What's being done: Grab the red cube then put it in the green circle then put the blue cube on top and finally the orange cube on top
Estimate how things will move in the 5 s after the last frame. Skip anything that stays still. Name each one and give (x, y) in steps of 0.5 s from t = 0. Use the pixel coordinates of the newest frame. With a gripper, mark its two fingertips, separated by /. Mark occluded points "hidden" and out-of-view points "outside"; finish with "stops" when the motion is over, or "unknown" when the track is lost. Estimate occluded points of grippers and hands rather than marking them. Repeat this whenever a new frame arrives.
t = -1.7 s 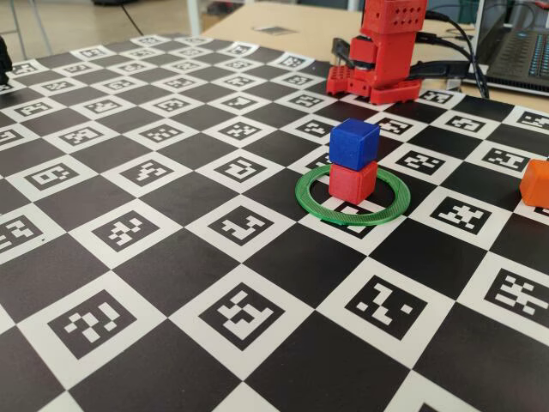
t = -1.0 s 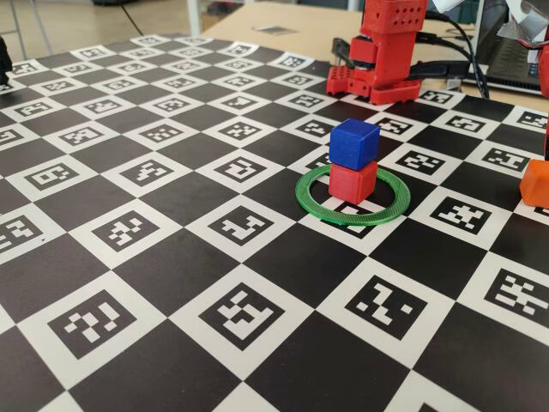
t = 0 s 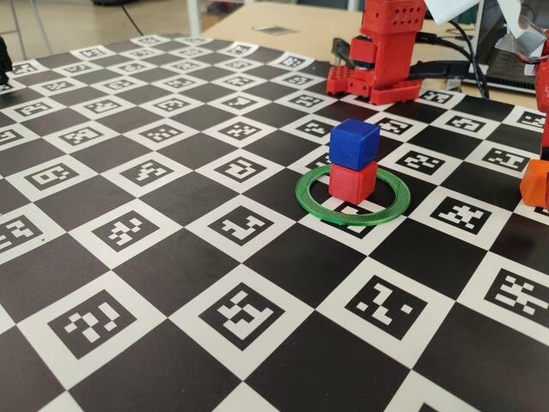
orange cube: (543, 184) (543, 184) (543, 184) (543, 184) (543, 183) (546, 168) (499, 113) (381, 34) (368, 28) (377, 38) (373, 63)
red robot gripper: (547, 210)/(547, 180) (547, 205)/(547, 179) (547, 206)/(546, 180) (547, 204)/(545, 180) (547, 200)/(545, 180) (547, 181)/(546, 164) (497, 125)/(502, 110) (369, 47)/(390, 30) (353, 41)/(378, 23) (361, 51)/(387, 33) (358, 78)/(383, 58)

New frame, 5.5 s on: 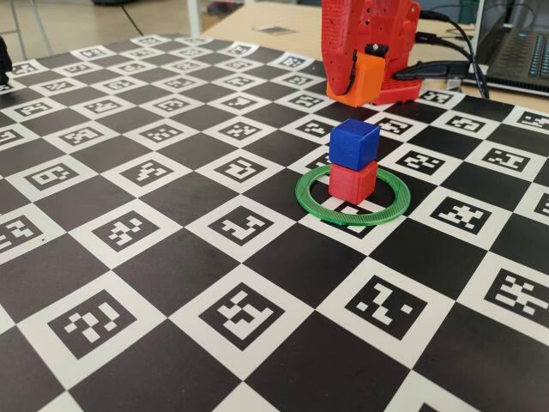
orange cube: (355, 79) (356, 89) (360, 95) (360, 99) (362, 106) stops
red robot gripper: (340, 95)/(367, 74) (340, 105)/(368, 84) (343, 112)/(371, 90) (345, 115)/(372, 94) (347, 122)/(374, 100) (347, 125)/(375, 103) (332, 129)/(375, 104) (317, 102)/(379, 84) (327, 30)/(390, 33) outside (255, 6)/(258, 3)

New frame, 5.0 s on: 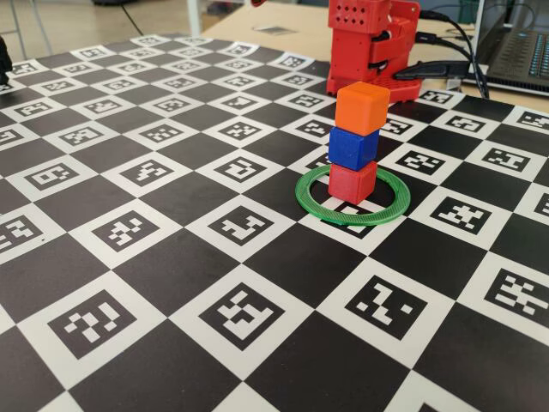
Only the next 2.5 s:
red robot gripper: (255, 6)/(258, 3) (258, 63)/(254, 62) (272, 102)/(268, 101) (286, 113)/(281, 113) (301, 115)/(294, 116) (302, 115)/(295, 116)

